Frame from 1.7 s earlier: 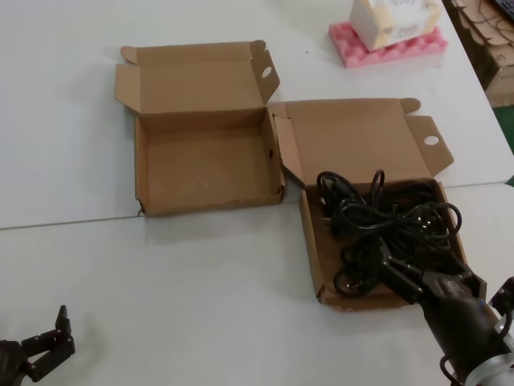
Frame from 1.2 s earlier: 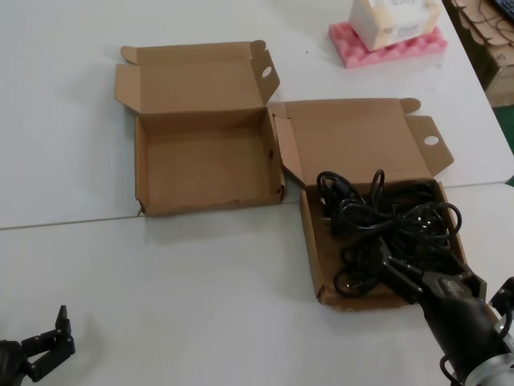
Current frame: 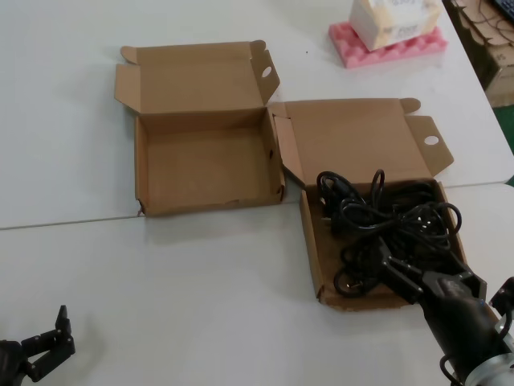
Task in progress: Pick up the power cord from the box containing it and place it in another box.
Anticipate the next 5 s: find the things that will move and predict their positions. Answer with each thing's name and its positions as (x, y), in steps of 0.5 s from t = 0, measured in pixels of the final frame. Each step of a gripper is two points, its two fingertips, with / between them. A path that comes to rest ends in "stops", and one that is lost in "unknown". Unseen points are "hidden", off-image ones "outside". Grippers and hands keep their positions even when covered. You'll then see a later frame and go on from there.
black bundled power cord: (394, 217) (394, 217) (394, 217) (394, 217) (394, 217) (394, 217) (395, 219) (396, 216) (399, 208) (383, 197) (297, 170)
robot's left gripper: outside/(89, 291) outside/(89, 291) outside/(89, 291) outside/(87, 290) (10, 287)/(80, 286) (26, 282)/(68, 281) (41, 279)/(55, 279) stops
robot's right gripper: (383, 243)/(451, 255) (383, 243)/(451, 255) (383, 243)/(451, 255) (392, 219)/(465, 231) (355, 232)/(431, 214) (338, 242)/(410, 211) (344, 229)/(398, 197) (366, 207)/(393, 190) (380, 191)/(393, 184) (377, 161)/(386, 155) (266, 93)/(275, 87)

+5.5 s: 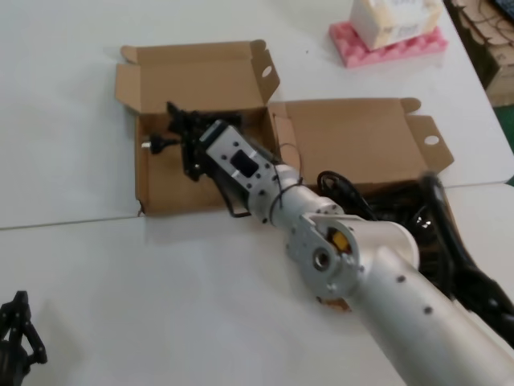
black bundled power cord: (210, 144) (211, 156) (213, 171) (214, 181) stops
robot's left gripper: (44, 279)/(52, 278) (44, 279)/(52, 278) (44, 279)/(52, 278) (42, 279)/(54, 278) (33, 280)/(62, 280) (16, 285)/(75, 283) (1, 291)/(86, 289) (1, 291)/(86, 289) outside/(89, 291) stops
robot's right gripper: (176, 120)/(182, 114) (170, 128)/(177, 114) (169, 52)/(196, 28) outside (228, 55)/(311, 28) (267, 107)/(347, 93) (306, 156)/(381, 152) (345, 202)/(415, 207) (379, 241)/(447, 252) stops

